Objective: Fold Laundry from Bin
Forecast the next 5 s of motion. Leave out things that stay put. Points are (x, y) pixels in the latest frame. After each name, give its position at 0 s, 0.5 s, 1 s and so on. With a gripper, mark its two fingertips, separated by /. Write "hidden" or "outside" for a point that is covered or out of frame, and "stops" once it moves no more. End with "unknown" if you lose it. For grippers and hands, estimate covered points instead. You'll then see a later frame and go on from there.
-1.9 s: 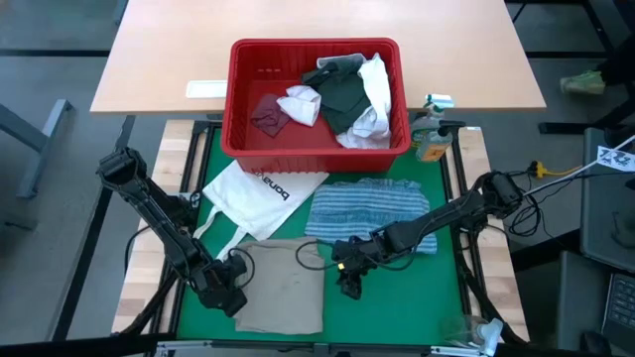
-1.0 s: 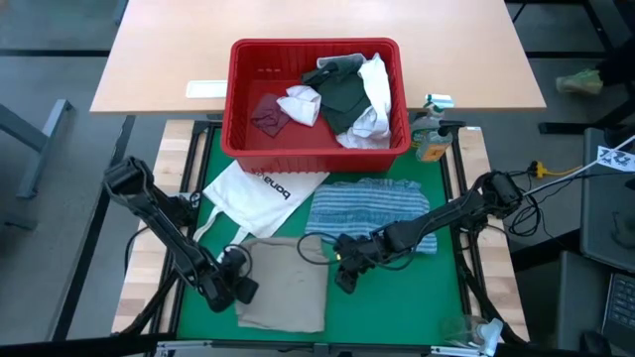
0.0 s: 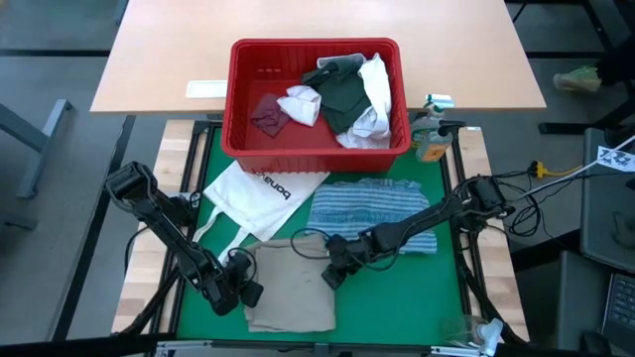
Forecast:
folded beige garment: (290, 285) (291, 285) (292, 285) (294, 286) (306, 273) (324, 257) (347, 233) (364, 217) (368, 214) stops
folded blue striped garment: (370, 215) (370, 215) (370, 215) (370, 215) (370, 215) (370, 215) (372, 215) (378, 214) stops
robot's left gripper: (249, 290)/(257, 294) (250, 291)/(258, 295) (252, 291)/(260, 296) (260, 294)/(260, 294) (279, 279)/(279, 279) (292, 267)/(292, 267) (321, 235)/(321, 235) (330, 227)/(330, 227) (331, 220)/(333, 223) (317, 216)/(321, 221) (320, 212)/(323, 216)
robot's right gripper: (327, 279)/(334, 272) (326, 279)/(333, 272) (325, 277)/(327, 274) (315, 275)/(316, 275) (324, 262)/(324, 261) (348, 242)/(348, 242) (371, 221)/(371, 221) (396, 202)/(396, 201) stops

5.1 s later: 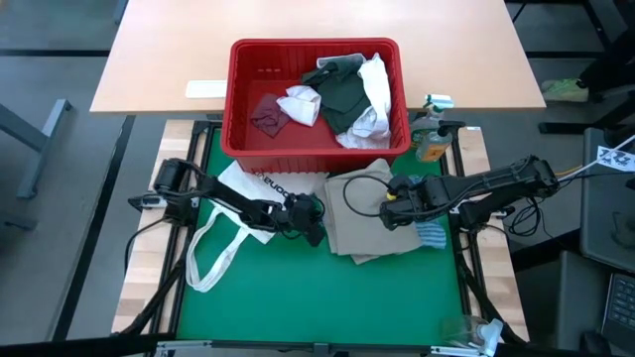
folded beige garment: (369, 213) (366, 226) (363, 238) (361, 246) (361, 246) (361, 246) (359, 246) (358, 247) stops
folded blue striped garment: (383, 212) (377, 220) (371, 227) (367, 232) stops
robot's left gripper: (322, 215)/(324, 218) (321, 239)/(322, 240) (312, 273)/(312, 273) (299, 289)/(299, 296) (303, 286)/(300, 293) (323, 243)/(322, 250) (327, 208)/(330, 217) (339, 197)/(342, 205) (355, 218)/(353, 226) (353, 217)/(350, 223) (355, 222)/(354, 228)
robot's right gripper: (400, 199)/(400, 198) (398, 205)/(398, 205) (384, 218)/(384, 218) (384, 220)/(384, 220) (384, 220)/(384, 220) (384, 221)/(384, 221) (384, 221)/(384, 221) (384, 221)/(384, 221) (378, 222)/(378, 222) (379, 221)/(379, 221) (373, 218)/(373, 217)

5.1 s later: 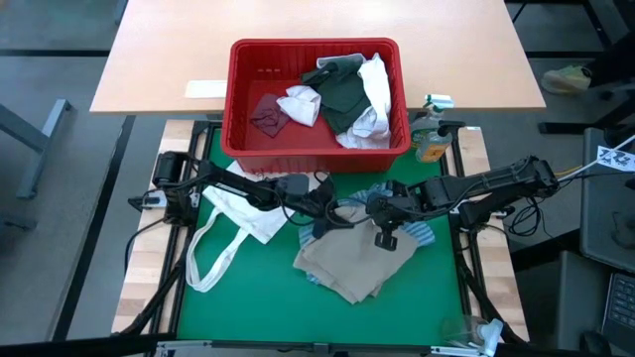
folded beige garment: (355, 251) (354, 252) (353, 253) (353, 253) (353, 254) (353, 257) (355, 261) (361, 271) (364, 265) (363, 249) (363, 242)
robot's left gripper: (354, 222)/(353, 227) (354, 223)/(354, 224) (353, 225)/(353, 225) (352, 225)/(352, 225) (352, 225)/(352, 226) (353, 223)/(353, 224) (350, 244)/(349, 245) (343, 262)/(344, 262) (351, 256)/(351, 257) (342, 230)/(343, 231) (338, 223)/(342, 225)
robot's right gripper: (373, 218)/(373, 218) (380, 230)/(383, 219) (405, 229)/(410, 216) (416, 244)/(420, 233) (408, 247)/(411, 237) (401, 248)/(403, 244) (397, 260)/(397, 260) (408, 259)/(408, 258) (399, 228)/(400, 228) (396, 198)/(396, 197) (387, 189)/(388, 188)

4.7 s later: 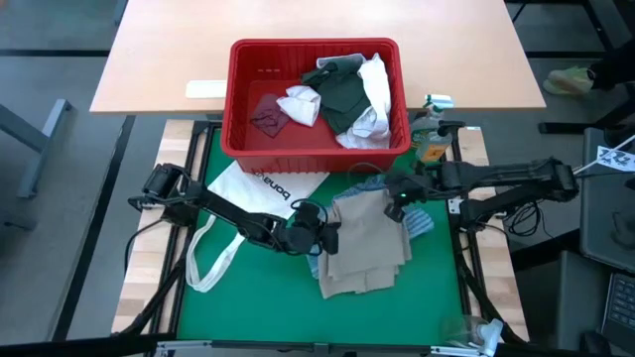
robot's left gripper: (339, 224)/(341, 225) (334, 224)/(338, 229) (332, 223)/(335, 229) (327, 223)/(331, 229) (326, 226)/(330, 232) (307, 232)/(311, 238) (305, 230)/(308, 236) (329, 195)/(333, 201) (333, 201)/(337, 206) (323, 205)/(327, 211) (330, 205)/(334, 211)
robot's right gripper: (390, 190)/(391, 189) (386, 189)/(386, 188) (384, 193)/(389, 184) (385, 192)/(390, 182) (375, 231)/(378, 221) (381, 230)/(385, 221) (371, 230)/(375, 220) (360, 236)/(362, 226) (382, 236)/(384, 226) (390, 237)/(393, 227) (386, 216)/(389, 205)

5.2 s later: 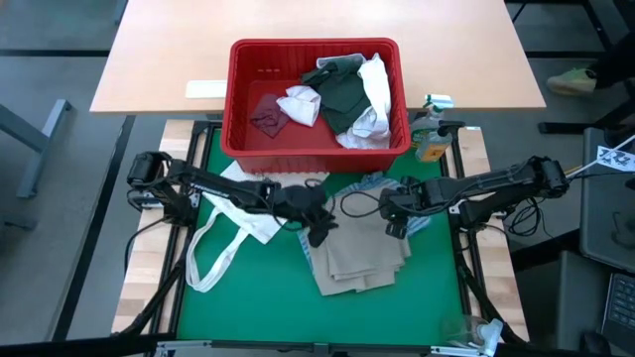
folded blue striped garment: (362, 222) (364, 222) (367, 226) (370, 230) (371, 233) (371, 233) (371, 234) (371, 234) (368, 231) (363, 226) (361, 221)
robot's left gripper: (336, 220)/(339, 227) (332, 239)/(334, 247) (314, 257)/(316, 265) (314, 256)/(316, 265) (314, 256)/(316, 265) (314, 254)/(316, 263) (314, 254)/(316, 263) (315, 252)/(317, 261) (315, 252)/(317, 261) (306, 246)/(309, 255) (307, 245)/(309, 254)
robot's right gripper: (389, 214)/(393, 203) (402, 213)/(406, 202) (407, 208)/(412, 199) (410, 244)/(415, 237) (413, 224)/(417, 215) (403, 220)/(407, 210) (399, 219)/(403, 211) (394, 222)/(395, 221) (379, 204)/(379, 203) (379, 189)/(379, 188) (377, 176)/(378, 174)

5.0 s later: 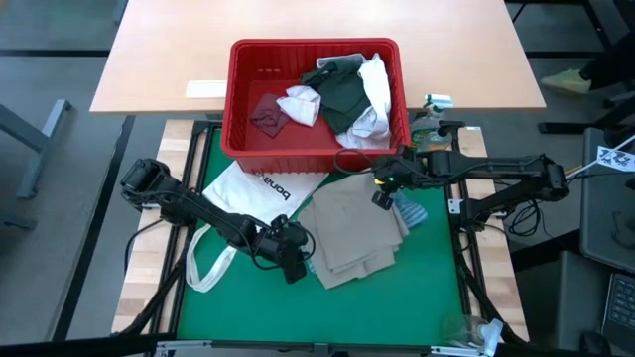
robot's left gripper: (307, 245)/(309, 254) (307, 245)/(310, 254) (313, 213)/(319, 220) (302, 205)/(307, 210) (307, 211)/(311, 218) (313, 216)/(316, 223) (325, 209)/(327, 217) (322, 193)/(326, 200) stops
robot's right gripper: (377, 176)/(378, 174) (379, 166)/(384, 158) (373, 205)/(376, 197) (380, 221)/(383, 214) (374, 234)/(376, 227) (362, 238)/(363, 229) (343, 166)/(346, 155) (361, 99)/(368, 90) (367, 100)/(375, 94) (369, 107)/(376, 101) (374, 108)/(381, 103)

